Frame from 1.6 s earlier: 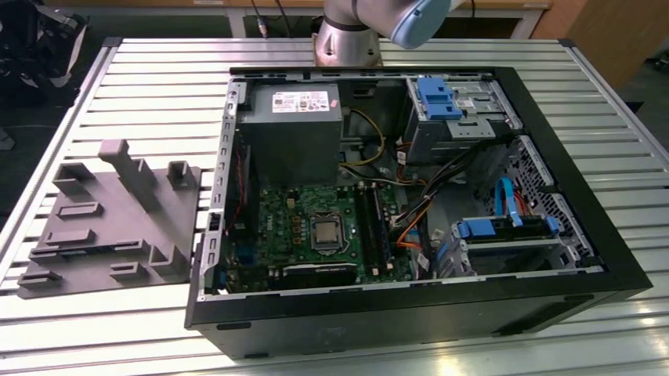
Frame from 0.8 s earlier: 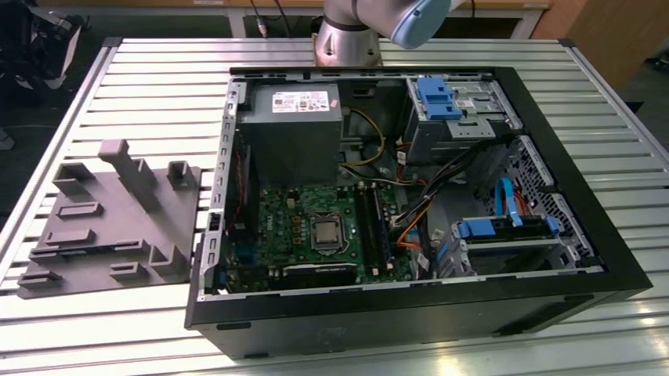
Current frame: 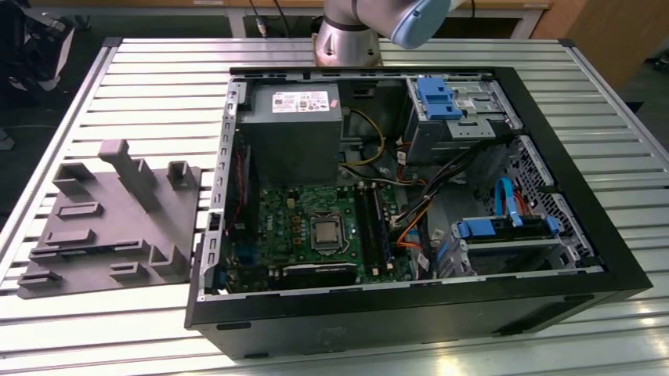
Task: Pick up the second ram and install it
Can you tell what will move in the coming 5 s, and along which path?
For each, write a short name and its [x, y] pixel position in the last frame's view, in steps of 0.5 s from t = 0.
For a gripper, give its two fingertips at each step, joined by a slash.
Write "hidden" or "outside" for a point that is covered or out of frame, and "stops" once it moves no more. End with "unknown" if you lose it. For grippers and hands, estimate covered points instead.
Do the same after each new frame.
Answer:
gripper: [58, 110]/[57, 110] [56, 111]/[55, 111] [54, 112]/[53, 112] [52, 114]/[51, 114] [50, 115]/[49, 115] [48, 116]/[47, 116] [46, 119]/[45, 119] [45, 123]/[44, 123] [44, 126]/[43, 126] [43, 130]/[43, 130] [43, 134]/[42, 134]

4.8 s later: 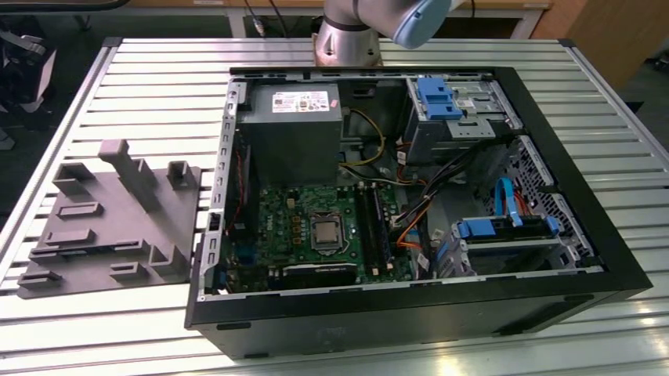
gripper: [43, 132]/[42, 132] [42, 136]/[42, 136] [42, 139]/[41, 139] [41, 141]/[40, 141] [40, 143]/[40, 143] [40, 145]/[39, 145] [39, 146]/[39, 146] [39, 148]/[38, 148] [38, 150]/[37, 150] stops

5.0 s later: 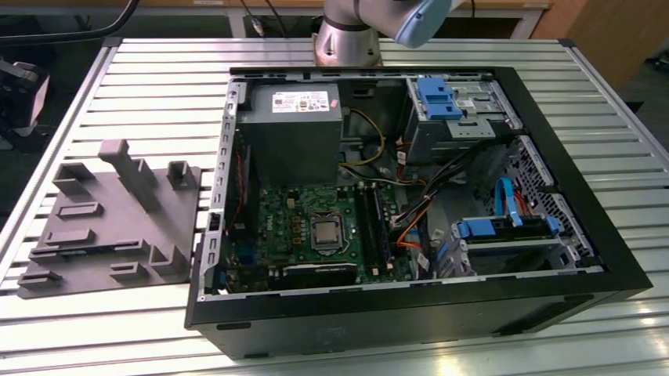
gripper: [37, 154]/[37, 154] [37, 156]/[37, 156] [37, 157]/[37, 157] [37, 158]/[36, 158] [37, 160]/[36, 160] [37, 163]/[36, 163] [37, 166]/[37, 166] [38, 168]/[37, 168] [38, 170]/[37, 170] stops

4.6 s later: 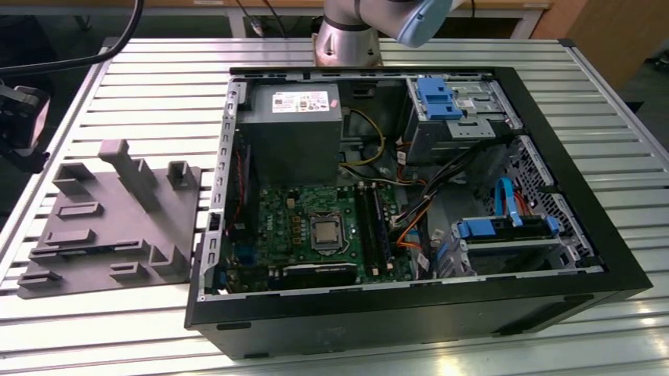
gripper: [38, 173]/[38, 173] [39, 175]/[38, 175] [39, 176]/[39, 176] [39, 179]/[39, 179] [40, 181]/[39, 181] [40, 183]/[39, 183] [40, 186]/[40, 186] [42, 189]/[41, 189] [41, 191]/[41, 191] stops

